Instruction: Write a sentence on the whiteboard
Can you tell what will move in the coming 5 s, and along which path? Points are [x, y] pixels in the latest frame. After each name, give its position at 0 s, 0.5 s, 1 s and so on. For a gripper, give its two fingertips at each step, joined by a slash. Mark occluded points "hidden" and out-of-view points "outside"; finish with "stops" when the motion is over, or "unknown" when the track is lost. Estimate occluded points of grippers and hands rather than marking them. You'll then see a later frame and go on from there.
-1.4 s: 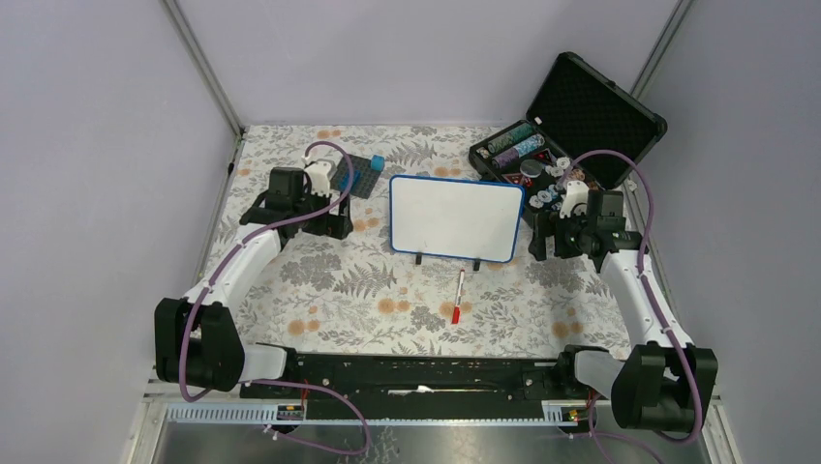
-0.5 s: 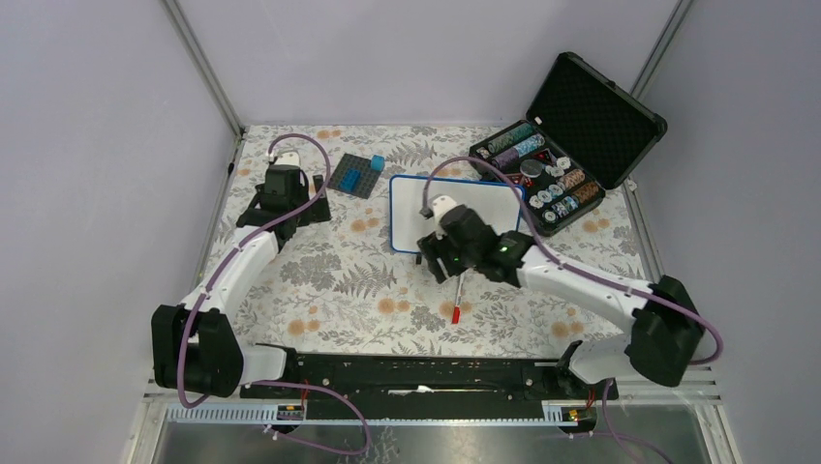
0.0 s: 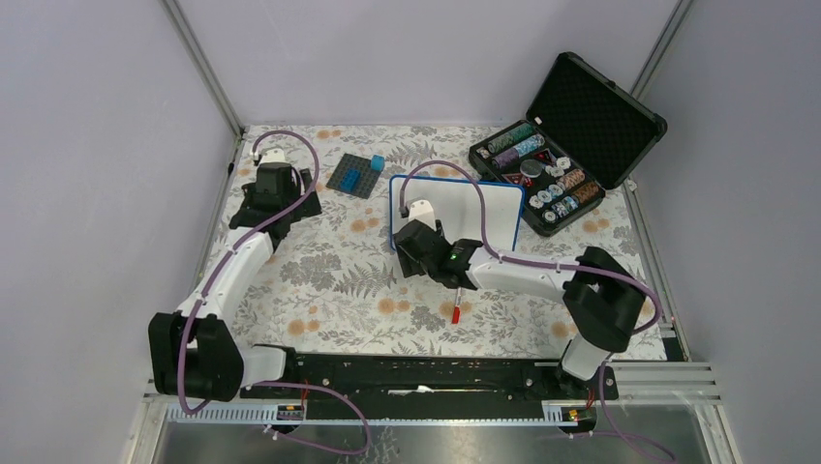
blue-framed whiteboard: [455, 218] [449, 214] [443, 210] [437, 206] [413, 219] [414, 232] stops
white marker pen: [459, 292] [459, 292] [459, 292] [459, 292] [459, 292] [459, 292] [459, 292] [459, 292] [460, 292] [469, 290] [480, 248]
red marker cap: [455, 315] [455, 315] [455, 315] [455, 315] [455, 315] [455, 315] [455, 315] [455, 315] [457, 315] [472, 313] [481, 271]
robot's left gripper: [272, 213]/[310, 203] [269, 210]/[306, 198] [268, 206]/[306, 194] [269, 206]/[307, 194] [270, 206]/[308, 194] [266, 201]/[304, 189] [267, 202]/[305, 191] [267, 203]/[305, 191] [266, 201]/[304, 188] [266, 200]/[304, 187] [275, 172]/[314, 167]
robot's right gripper: [407, 259]/[429, 252] [409, 263]/[427, 258] [411, 254]/[421, 252] [416, 254]/[420, 252] [401, 271]/[405, 269] [404, 287]/[408, 284] [395, 294]/[413, 276] [447, 279]/[463, 271] [456, 285]/[468, 282] [464, 281]/[466, 281] [476, 236]/[476, 236]

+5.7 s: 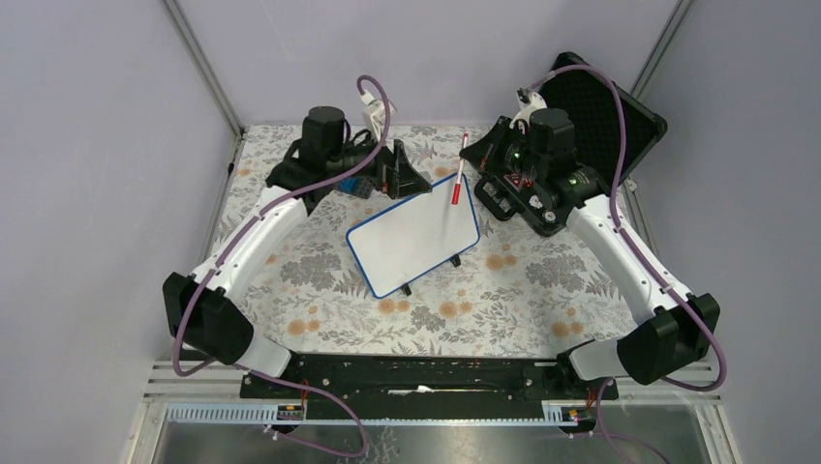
white marker pen: [460, 163] [462, 155] [463, 154] [459, 162] [446, 187] [437, 212] [441, 226] [448, 234] [452, 235] [458, 227] [467, 211]
red marker cap: [455, 194] [452, 184] [450, 182] [440, 186] [420, 204] [406, 224] [410, 234] [419, 239] [422, 240] [408, 241] [353, 226]
robot's left gripper: [414, 173]/[432, 186] [439, 181]/[454, 188] [457, 191]/[465, 196] [450, 196]/[453, 198] [421, 211]/[422, 214] [407, 233]/[408, 237] [410, 242]/[411, 246] [418, 246]/[418, 250] [421, 250]/[421, 253] [420, 246]/[420, 250] [366, 242]/[367, 245]
robot's right gripper: [464, 152]/[464, 152] [467, 147]/[467, 147] [469, 146]/[469, 146] [453, 154]/[467, 163] [442, 177]/[460, 177] [444, 208]/[450, 206] [447, 226]/[450, 225] [445, 233]/[448, 232] [440, 240]/[441, 239] [444, 237]/[444, 236] [472, 210]/[472, 210]

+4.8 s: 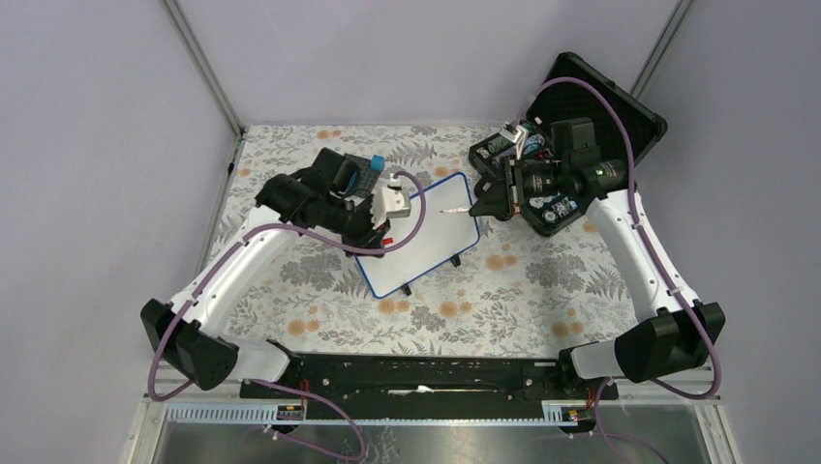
white marker pen: [467, 210] [468, 213] [452, 238] [439, 241] [431, 243] [408, 240] [399, 229] [404, 238] [405, 241] [400, 231] [395, 223]
red marker cap: [384, 242] [289, 194] [302, 253] [310, 263] stops
robot's left gripper: [384, 251]/[384, 254] [295, 205]/[297, 206] [300, 262]/[302, 263] [302, 266]/[309, 269] [299, 264]/[320, 271] [310, 214]/[324, 224] [356, 224]/[363, 231] [376, 223]/[377, 224] [380, 226]/[380, 226] [355, 217]/[360, 221] [360, 221]/[361, 221]
robot's right gripper: [469, 212]/[470, 211] [470, 215]/[471, 215] [452, 242]/[452, 241] [441, 242]/[441, 241] [433, 244]/[433, 244] [408, 241]/[408, 240] [399, 231]/[399, 229] [405, 238]/[405, 237] [406, 242]/[406, 240] [402, 236]/[403, 235] [394, 221]/[395, 220]

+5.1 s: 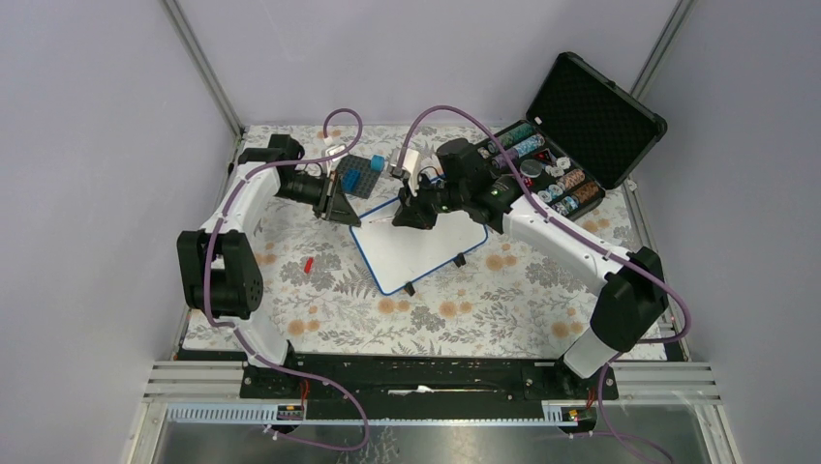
robot's right gripper: [393, 221]/[394, 220] [395, 226]/[395, 225] [393, 226]/[393, 225] [389, 227]/[390, 226] [384, 234]/[385, 233] [390, 242]/[391, 241] [393, 237]/[394, 236] [390, 232]/[391, 231] [393, 232]/[393, 231] [394, 236]/[395, 235] [397, 240]/[397, 239]

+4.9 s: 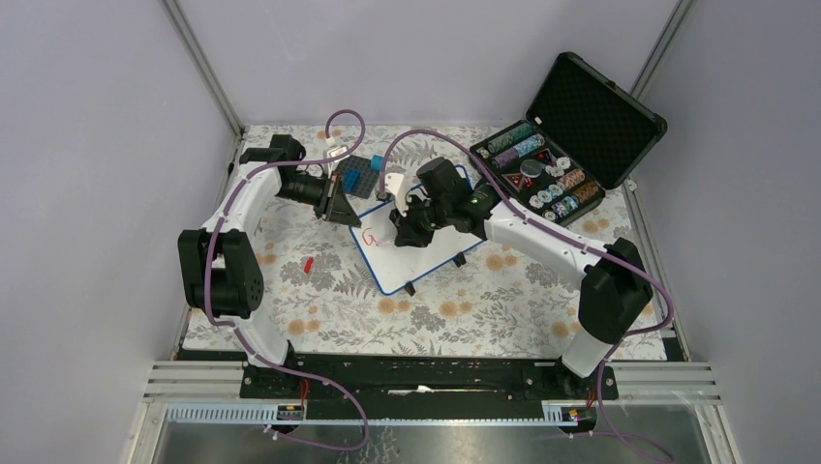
white marker pen: [400, 236] [403, 229] [400, 228] [398, 227] [402, 230] [400, 224] [402, 220] [406, 219] [410, 223] stops
robot's right gripper: [397, 241]/[397, 240] [400, 230]/[400, 229] [396, 227]/[397, 226] [395, 230]/[395, 229] [400, 235]/[401, 234] [399, 225]/[399, 224] [394, 224]/[395, 223] [403, 220]/[403, 219] [409, 227]/[409, 226] [404, 226]/[404, 225] [403, 231]/[403, 230]

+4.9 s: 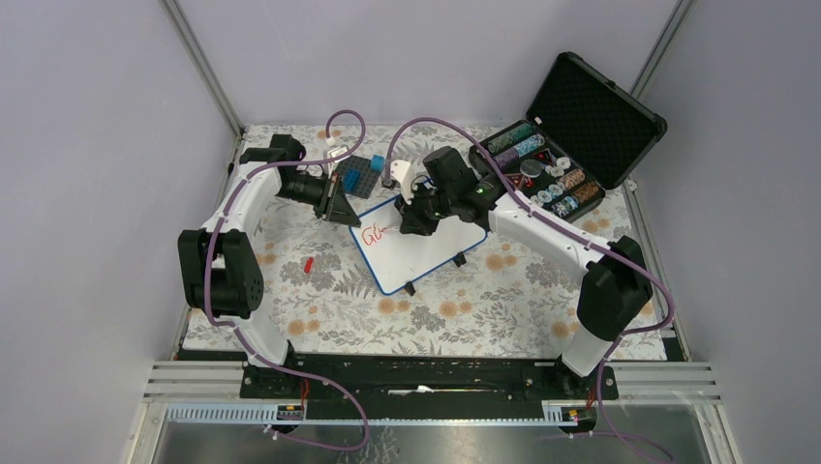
white marker pen: [404, 226] [406, 222] [408, 219] [411, 222] [416, 227] [414, 223] [414, 218] [415, 213] [417, 207] [418, 214] [422, 221]
robot's right gripper: [402, 229]/[402, 228] [406, 233]/[407, 232] [407, 224]/[407, 223] [409, 227]/[409, 226] [416, 228]/[416, 227] [411, 219]/[412, 218] [412, 228]/[413, 227] [414, 226]/[414, 225] [415, 208]/[416, 207] [415, 213]/[416, 212] [416, 224]/[417, 223]

